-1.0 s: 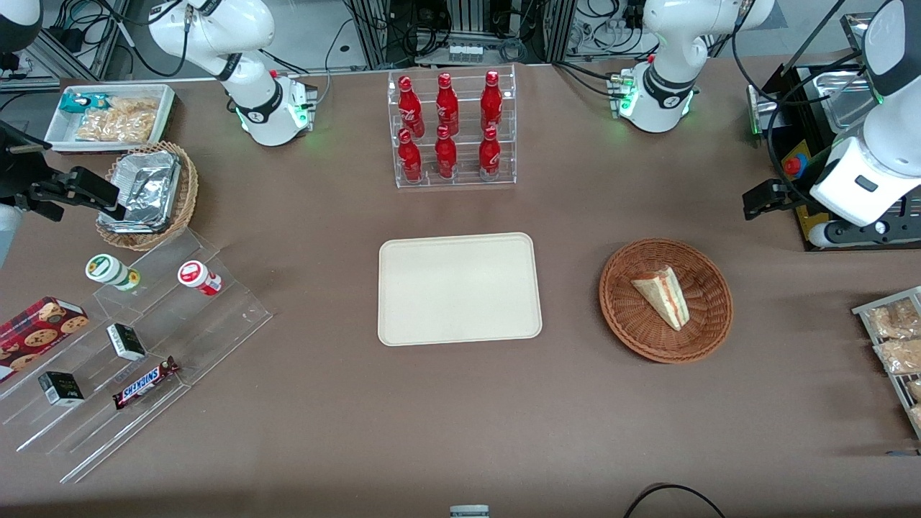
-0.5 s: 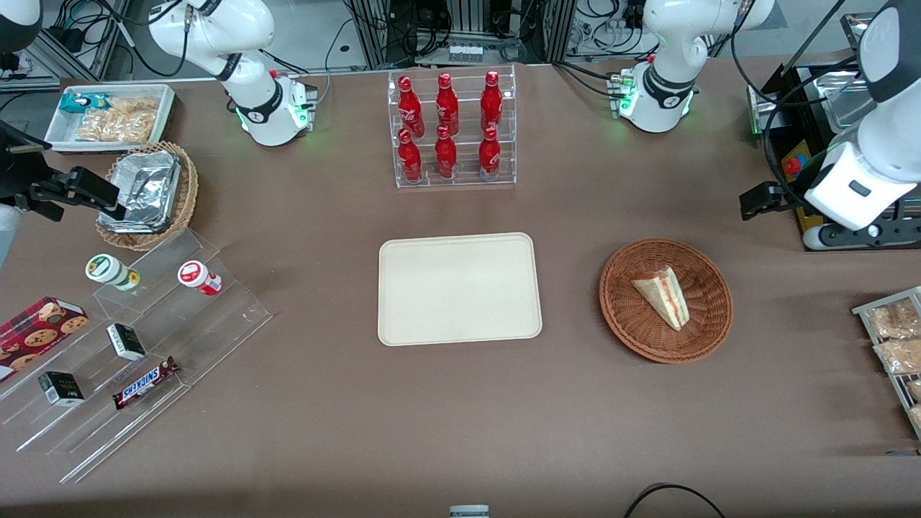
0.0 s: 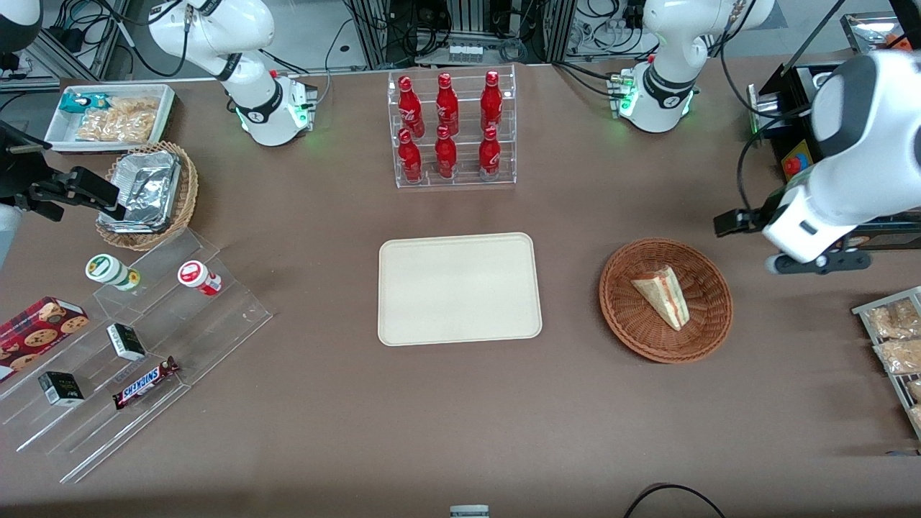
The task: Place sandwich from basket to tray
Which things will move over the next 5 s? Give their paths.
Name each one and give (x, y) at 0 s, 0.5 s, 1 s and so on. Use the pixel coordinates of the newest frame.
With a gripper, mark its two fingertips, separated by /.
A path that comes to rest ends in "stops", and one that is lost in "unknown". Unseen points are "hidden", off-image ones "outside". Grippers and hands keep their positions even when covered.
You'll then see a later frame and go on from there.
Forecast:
wrapped triangular sandwich: (663, 296) (663, 296) (663, 296) (663, 299) (663, 301) (663, 303) (658, 300) (623, 293) (556, 293) (501, 292) (463, 291)
gripper: (722, 231)/(773, 227) (694, 249)/(740, 246) (668, 265)/(709, 255) (659, 283)/(692, 263) (649, 294)/(676, 269) (651, 294)/(666, 280) (653, 289)/(658, 285) (626, 274)/(632, 273) (546, 272)/(553, 272) (496, 272)/(502, 271) (458, 274)/(464, 273)

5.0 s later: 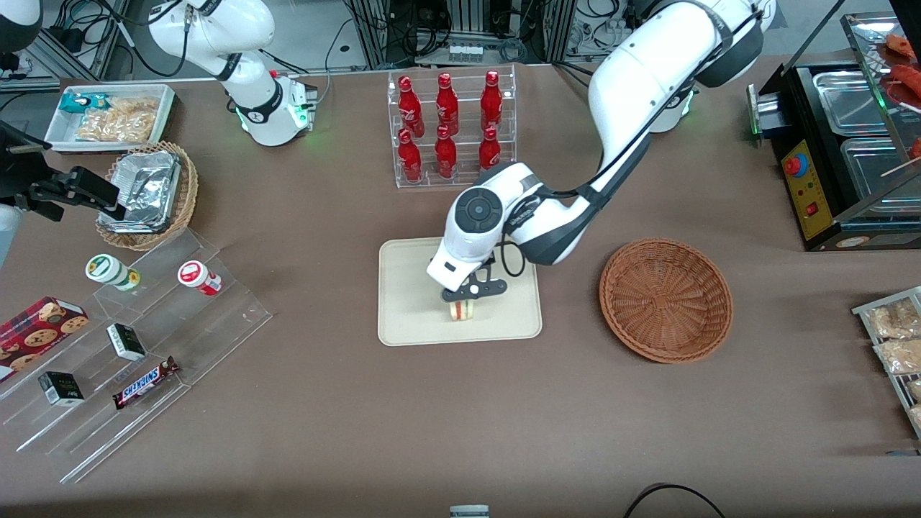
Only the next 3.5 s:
gripper: (457, 273)/(463, 272) (451, 269)/(457, 268) (439, 273)/(467, 269) (442, 268)/(484, 261) (502, 270)/(546, 257) (578, 265)/(625, 253) (632, 247)/(681, 239) (710, 212)/(765, 211)

